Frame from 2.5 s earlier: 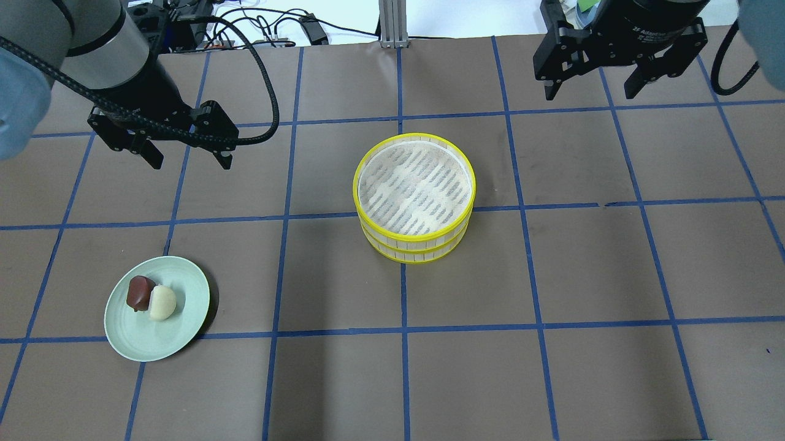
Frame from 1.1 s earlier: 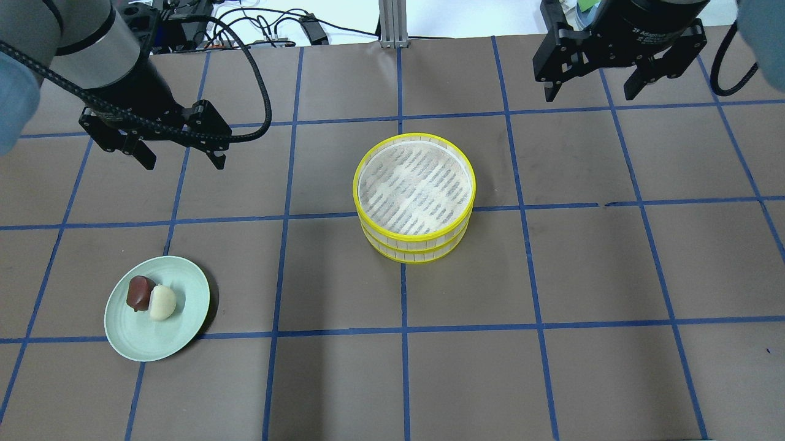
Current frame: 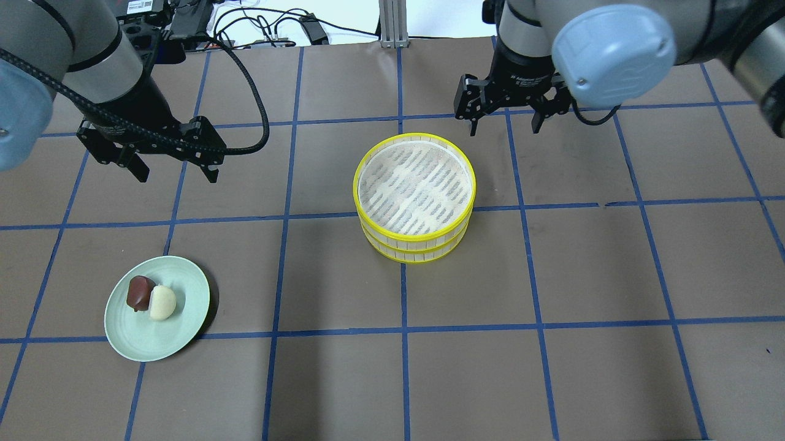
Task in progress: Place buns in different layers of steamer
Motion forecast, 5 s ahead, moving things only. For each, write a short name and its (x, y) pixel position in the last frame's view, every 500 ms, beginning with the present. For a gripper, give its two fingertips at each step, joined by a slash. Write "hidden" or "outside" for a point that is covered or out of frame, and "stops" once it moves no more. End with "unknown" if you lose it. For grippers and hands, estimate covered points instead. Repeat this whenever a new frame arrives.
yellow-rimmed steamer tray: (415, 192) (415, 192) (415, 192) (414, 191) (414, 189) (449, 181) (493, 173) (532, 178) (543, 180) stops
white bun: (162, 303) (162, 303) (162, 303) (162, 303) (162, 303) (162, 303) (162, 302) (163, 299) (173, 265) (221, 220) (290, 190)
robot's left gripper: (150, 178)/(214, 178) (125, 193)/(185, 191) (121, 236)/(176, 232) (136, 266)/(186, 262) (149, 288)/(195, 284) (136, 302)/(182, 296) (146, 307)/(181, 302) (160, 306)/(168, 305) (165, 271)/(169, 271) (213, 220)/(216, 220) (293, 184)/(296, 183)
robot's right gripper: (486, 124)/(545, 123) (457, 162)/(506, 159) (451, 180)/(495, 179) (464, 185)/(483, 184) (470, 183)/(476, 182) (478, 174)/(483, 173) (539, 156)/(543, 155) (590, 153)/(594, 152) (596, 155)/(601, 154) stops

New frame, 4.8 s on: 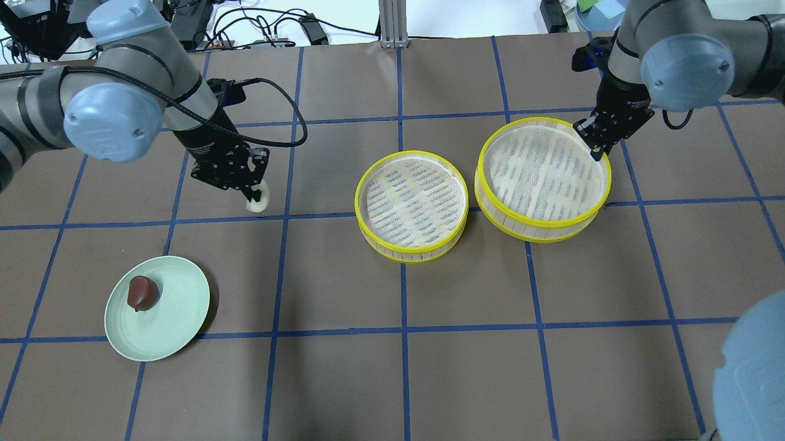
yellow-rimmed steamer tray: (543, 180) (542, 182) (541, 183) (541, 181) (537, 178) (499, 171) (449, 170) (413, 183) (411, 188) stops
white bun: (258, 197) (323, 182) (376, 189) (396, 196) (418, 180) (415, 172) hidden hidden hidden hidden hidden
robot's left gripper: (255, 199)/(257, 199) (325, 177)/(328, 176) (379, 191)/(381, 190) (393, 187)/(398, 186) (368, 180)/(406, 170) (299, 176)/(344, 169) (216, 189)/(264, 180) (152, 228)/(198, 217) (125, 271)/(171, 260) (117, 284)/(162, 272) (125, 292)/(166, 280)
robot's right gripper: (596, 156)/(600, 155) (595, 158)/(599, 157) (595, 159)/(599, 158) (595, 159)/(599, 158) (593, 157)/(598, 156) (556, 155)/(561, 154) (498, 162)/(502, 161) (473, 174)/(478, 174) (468, 181)/(473, 181) stops

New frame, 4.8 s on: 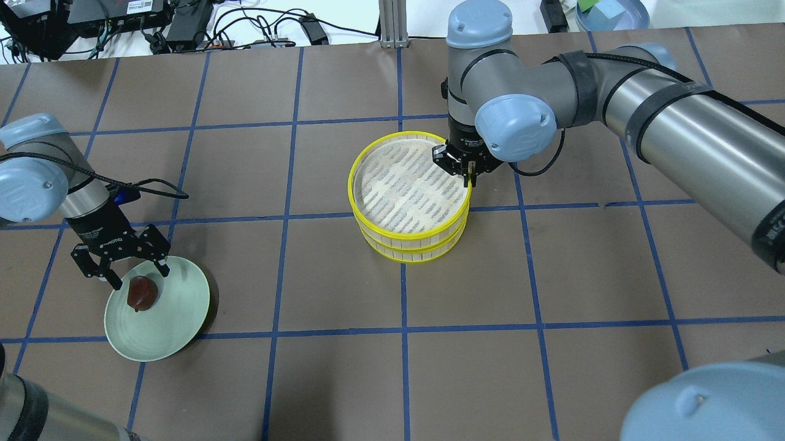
brown bun: (142, 293) (143, 294) (148, 290) (153, 265) (172, 245) (205, 220) (259, 196) (324, 173) (380, 161) (386, 171) (382, 196)
robot's left gripper: (122, 287)/(166, 275) (129, 297)/(163, 288) (140, 295)/(149, 293) (148, 267)/(155, 266) (169, 245)/(174, 243) (198, 221)/(203, 219) (271, 191)/(276, 189) (345, 162)/(350, 160) (376, 165)/(383, 161) (376, 169)/(409, 149) (343, 160)/(389, 137)
robot's right gripper: (468, 183)/(472, 183) (468, 177)/(472, 177) (468, 178)/(473, 178) (469, 179)/(474, 178) (469, 181)/(474, 181) (465, 183)/(480, 182) (457, 163)/(507, 159) (488, 143)/(553, 138) (503, 133)/(576, 128) (504, 133)/(577, 127) (508, 128)/(581, 122)

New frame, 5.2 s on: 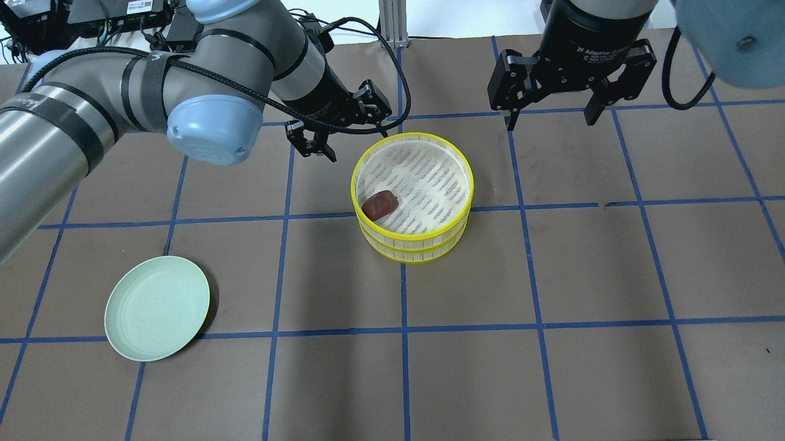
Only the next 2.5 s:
robot's left gripper: (318, 153)/(366, 133) (240, 145)/(296, 138) (173, 148)/(236, 146) (149, 149)/(217, 147) (162, 155)/(228, 152) (162, 158)/(228, 156)

